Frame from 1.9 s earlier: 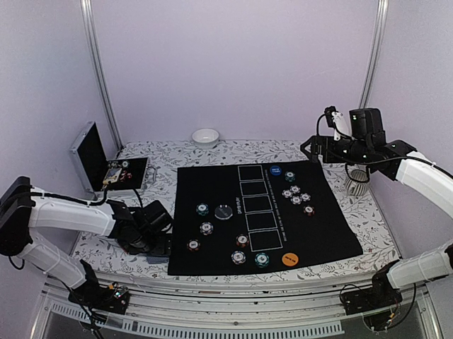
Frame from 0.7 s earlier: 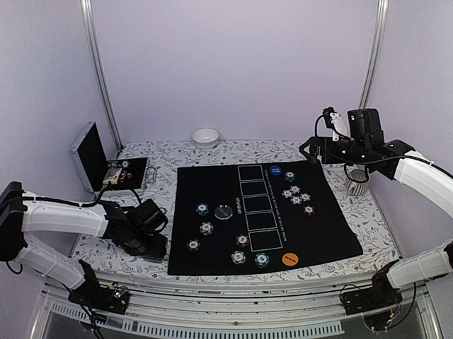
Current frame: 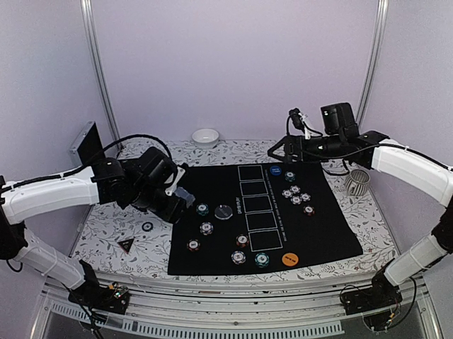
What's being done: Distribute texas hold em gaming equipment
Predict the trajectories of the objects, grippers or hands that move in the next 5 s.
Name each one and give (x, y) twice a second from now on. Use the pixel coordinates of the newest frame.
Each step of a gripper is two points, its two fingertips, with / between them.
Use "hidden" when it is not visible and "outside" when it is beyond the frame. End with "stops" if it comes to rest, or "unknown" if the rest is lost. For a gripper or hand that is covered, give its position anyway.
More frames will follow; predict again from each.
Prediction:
deck of playing cards: (183, 197) (200, 202) (207, 203) (207, 194) (206, 187) (204, 186) (203, 185) stops
thin packet of playing cards: (183, 197) (200, 202) (207, 203) (207, 194) (206, 187) (204, 186) (203, 185) stops
left gripper: (180, 209)/(187, 191) (197, 214)/(204, 193) (203, 215)/(211, 193) (200, 213)/(194, 180) (200, 210)/(190, 170) (204, 205)/(201, 168) (205, 202)/(201, 168) (204, 200)/(198, 167) (202, 203)/(193, 163) (203, 201)/(197, 167) (204, 199)/(200, 169)
right gripper: (268, 153)/(272, 155) (231, 182)/(234, 176) (211, 195)/(213, 187) (211, 188)/(213, 183) (213, 181)/(215, 178) (211, 179)/(213, 177) (210, 179)/(211, 176) stops

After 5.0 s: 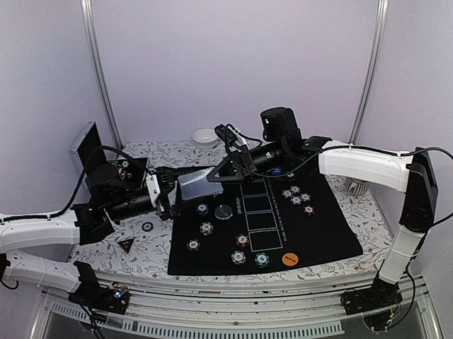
deck of playing cards: (200, 184) (202, 185) (202, 195) (198, 225) (193, 251) stops
thin packet of playing cards: (200, 184) (202, 185) (207, 194) (214, 218) (191, 224) stops
left gripper: (204, 198)/(200, 169) (205, 198)/(200, 170) (205, 197)/(199, 171) (206, 195)/(198, 171) (200, 190)/(196, 171) (176, 197)/(186, 182) (173, 228)/(176, 215) (179, 240)/(183, 223) stops
right gripper: (207, 179)/(208, 176) (204, 179)/(205, 175) (203, 179)/(204, 175) (208, 177)/(209, 174) (218, 169)/(220, 165) (224, 173)/(226, 170) (225, 188)/(227, 184) (222, 199)/(223, 196) (216, 211)/(218, 208) (216, 222)/(216, 218) (214, 226)/(213, 222)

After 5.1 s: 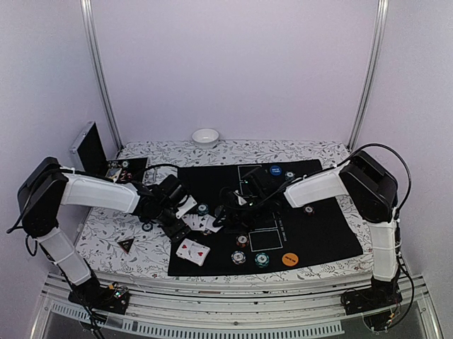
thin packet of playing cards: (191, 224) (189, 223) (189, 223) (188, 223) (187, 223) (185, 223) (183, 224) (181, 224) (177, 224) stops
left gripper: (181, 238)/(185, 222) (182, 239)/(186, 222) (173, 231)/(176, 219) (163, 227)/(165, 219) (160, 229)/(161, 223) (164, 228)/(166, 223) (167, 228)/(171, 223) stops
right gripper: (214, 226)/(213, 222) (209, 224)/(210, 220) (208, 223)/(209, 219) (211, 223)/(210, 220) (212, 224)/(211, 220) (206, 224)/(205, 220) (201, 223)/(200, 219) (194, 223)/(193, 219) (184, 223)/(183, 218) (178, 221)/(177, 217) (178, 222)/(176, 218)

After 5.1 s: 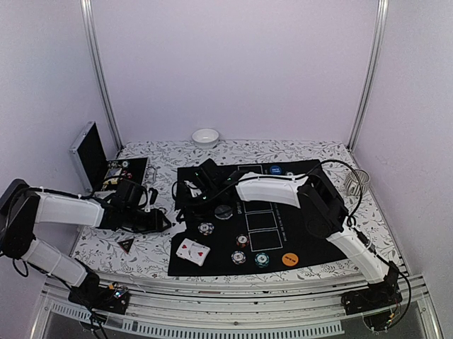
deck of playing cards: (193, 251) (193, 251) (193, 251) (193, 251) (193, 251) (195, 247) (201, 217) (211, 202) (211, 217) (210, 235) (208, 251)
thin packet of playing cards: (174, 224) (184, 193) (223, 164) (231, 173) (234, 177) (236, 178) (237, 181) (222, 204) (216, 226) (213, 240) (211, 251)
left gripper: (168, 229)/(172, 225) (166, 188)/(170, 183) (198, 254)/(202, 228) (193, 265)/(203, 242) (192, 265)/(202, 242) (193, 257)/(201, 237) (201, 228)/(207, 207) (211, 213)/(220, 188) (212, 229)/(220, 203) (208, 246)/(216, 222) (205, 262)/(212, 238)
right gripper: (178, 222)/(176, 219) (188, 189)/(187, 185) (228, 162)/(227, 158) (236, 171)/(235, 167) (239, 174)/(238, 170) (241, 175)/(239, 172) (241, 178)/(240, 175) (230, 195)/(225, 188) (224, 213)/(219, 203) (217, 225)/(215, 216) (210, 237)/(210, 228)

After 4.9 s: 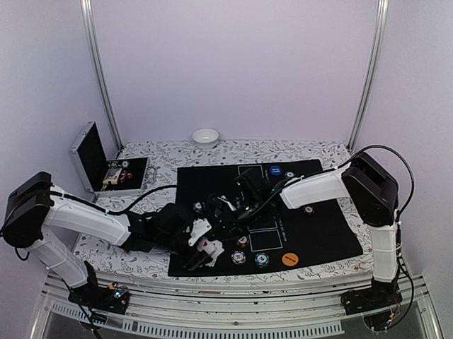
deck of playing cards: (208, 251) (207, 251) (209, 251) (205, 245) (203, 189) (196, 179) (193, 175) (192, 174) (194, 169) (199, 179) (203, 187)
thin packet of playing cards: (211, 251) (210, 251) (211, 251) (205, 245) (203, 189) (196, 179) (193, 175) (192, 174) (194, 169) (199, 179) (203, 187)
left gripper: (205, 262)/(212, 238) (205, 261)/(211, 238) (209, 257)/(209, 235) (202, 240)/(196, 219) (187, 213)/(174, 183) (194, 200)/(180, 176) (193, 199)/(179, 173) (195, 189)/(182, 175) (193, 183)/(184, 172) (195, 185)/(188, 185) (196, 185)/(191, 197)
right gripper: (211, 237)/(211, 228) (203, 239)/(204, 230) (205, 244)/(202, 233) (196, 241)/(201, 234) (206, 188)/(205, 184) (203, 184)/(202, 180) (200, 180)/(199, 175) (199, 179)/(198, 174) (208, 183)/(209, 153) (208, 179)/(207, 163) (201, 182)/(202, 176)

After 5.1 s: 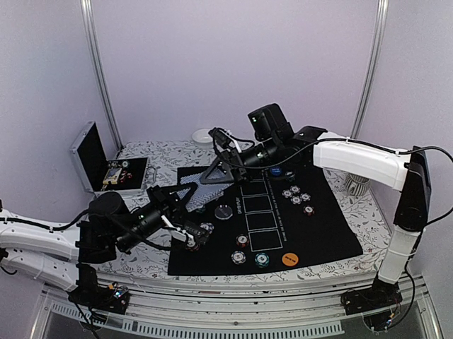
left gripper: (196, 185)/(191, 199) (197, 183)/(193, 204) (194, 172)/(197, 216) (193, 183)/(212, 200) (201, 198)/(214, 188) (205, 206)/(216, 180) (205, 203)/(215, 179) (205, 202)/(215, 180) (205, 202)/(214, 181) (205, 204)/(215, 184) (205, 207)/(215, 187)
right gripper: (200, 182)/(201, 178) (200, 189)/(200, 185) (201, 192)/(201, 188) (202, 189)/(202, 185) (202, 188)/(202, 184) (201, 187)/(201, 183) (200, 187)/(200, 182) (199, 188)/(199, 184) (197, 190)/(197, 185) (199, 192)/(199, 187) (202, 196)/(202, 189)

